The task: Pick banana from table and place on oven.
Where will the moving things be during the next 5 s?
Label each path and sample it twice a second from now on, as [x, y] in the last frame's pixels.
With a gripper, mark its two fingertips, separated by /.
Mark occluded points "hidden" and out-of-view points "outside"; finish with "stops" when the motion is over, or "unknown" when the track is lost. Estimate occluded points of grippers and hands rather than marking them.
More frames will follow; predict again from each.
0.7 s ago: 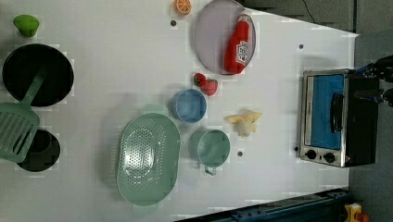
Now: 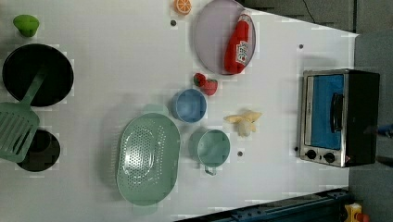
peeled toy banana: [244, 121] [244, 121] [244, 121] [244, 121] [245, 121] [249, 120] [272, 112] [343, 107] [391, 107] [381, 126] [367, 127]
black two-finger gripper: [364, 131]/[375, 158] [309, 119]/[321, 143] [267, 111]/[281, 133] [246, 110]/[260, 130] [238, 111]/[250, 127] [242, 114]/[250, 124] [268, 105]/[276, 116] [314, 98]/[324, 111] outside [377, 118]/[387, 131] [363, 114]/[374, 129]

